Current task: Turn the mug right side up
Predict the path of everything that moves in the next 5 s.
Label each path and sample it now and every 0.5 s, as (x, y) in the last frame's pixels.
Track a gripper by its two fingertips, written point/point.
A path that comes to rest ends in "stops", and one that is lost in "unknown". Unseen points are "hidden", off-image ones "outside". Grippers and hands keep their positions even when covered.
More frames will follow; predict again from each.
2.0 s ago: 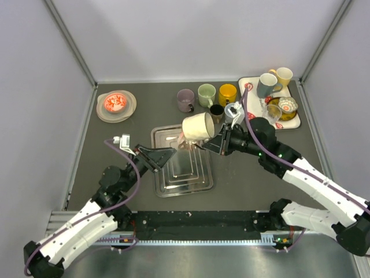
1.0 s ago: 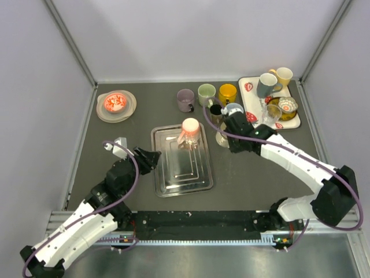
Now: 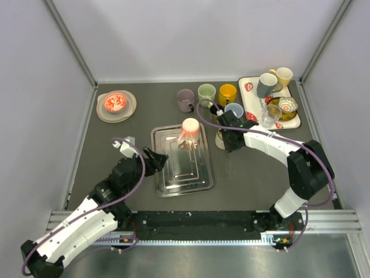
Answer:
robot's left gripper: (156, 160)/(167, 156) (153, 159)/(169, 156) (171, 135)/(186, 141) (174, 136)/(184, 143) (178, 132)/(186, 138) (179, 132)/(184, 137) (183, 137)/(185, 138) (178, 140)/(179, 142) (178, 142)/(180, 142) (187, 144)/(188, 144) (188, 140)/(188, 140)
robot's right gripper: (230, 149)/(231, 148) (224, 143)/(234, 141) (224, 155)/(234, 152) (224, 159)/(234, 156) (223, 160)/(233, 156) (223, 160)/(232, 157) (223, 160)/(232, 157) (223, 160)/(232, 157) (219, 160)/(228, 157) (206, 165)/(213, 163) (198, 160)/(202, 160)

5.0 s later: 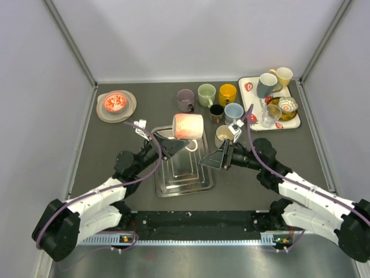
pink mug: (188, 127) (194, 132) (196, 131) (196, 131) (199, 131) (209, 126) (227, 117) (248, 142) (246, 145) stops
robot's left gripper: (188, 140)/(188, 140) (192, 145)/(192, 145) (195, 146)/(195, 146) (196, 145)/(196, 146) (194, 147)/(195, 149) (171, 135)/(176, 136) (162, 149)/(170, 147) (164, 155)/(172, 152) (163, 161)/(173, 157) (163, 164)/(173, 161) (162, 166)/(173, 163)
robot's right gripper: (199, 161)/(202, 161) (195, 154)/(197, 153) (194, 151)/(194, 151) (195, 150)/(195, 150) (199, 153)/(199, 153) (211, 147)/(212, 147) (231, 135)/(233, 135) (253, 157)/(255, 157) (247, 159)/(249, 159) (246, 159)/(248, 159) (241, 155)/(257, 156)

